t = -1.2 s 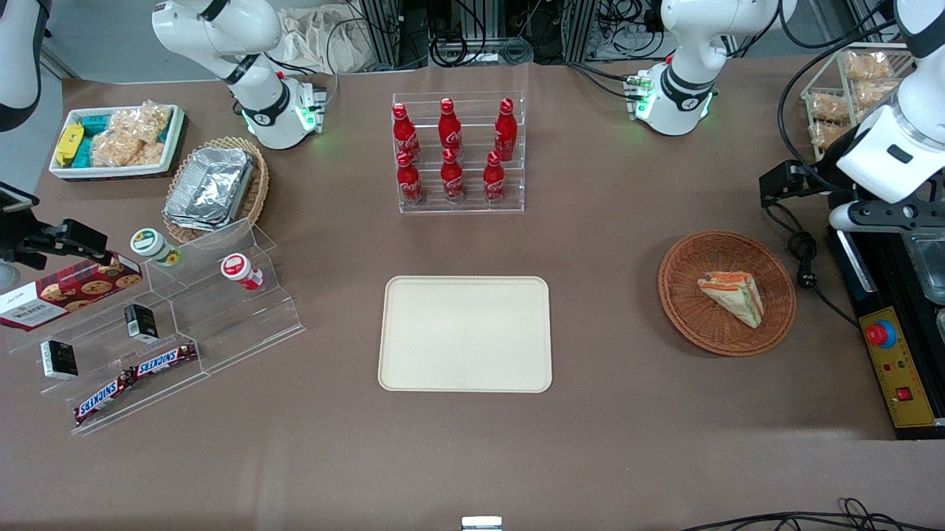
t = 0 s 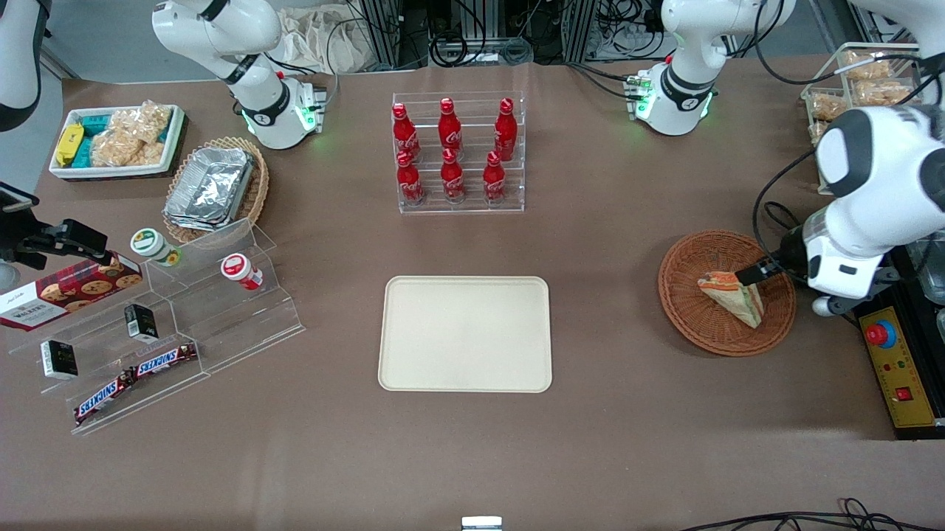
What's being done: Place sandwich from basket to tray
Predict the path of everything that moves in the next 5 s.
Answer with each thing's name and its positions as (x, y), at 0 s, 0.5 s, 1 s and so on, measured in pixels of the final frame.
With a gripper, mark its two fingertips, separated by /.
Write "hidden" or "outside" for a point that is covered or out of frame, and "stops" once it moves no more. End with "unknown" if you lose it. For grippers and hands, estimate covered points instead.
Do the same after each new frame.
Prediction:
wrapped triangular sandwich: (734, 296) (734, 296) (737, 300) (740, 303) (725, 304) (634, 298) (551, 317) (527, 333) stops
right gripper: (827, 307)/(859, 298) (768, 307)/(792, 294) (762, 310)/(782, 297) (757, 313)/(774, 300) (734, 314)/(749, 302) (635, 306)/(652, 299) (544, 323)/(564, 322) (518, 340)/(538, 340) (560, 339)/(588, 335) (646, 316)/(683, 309) (771, 271)/(812, 265)

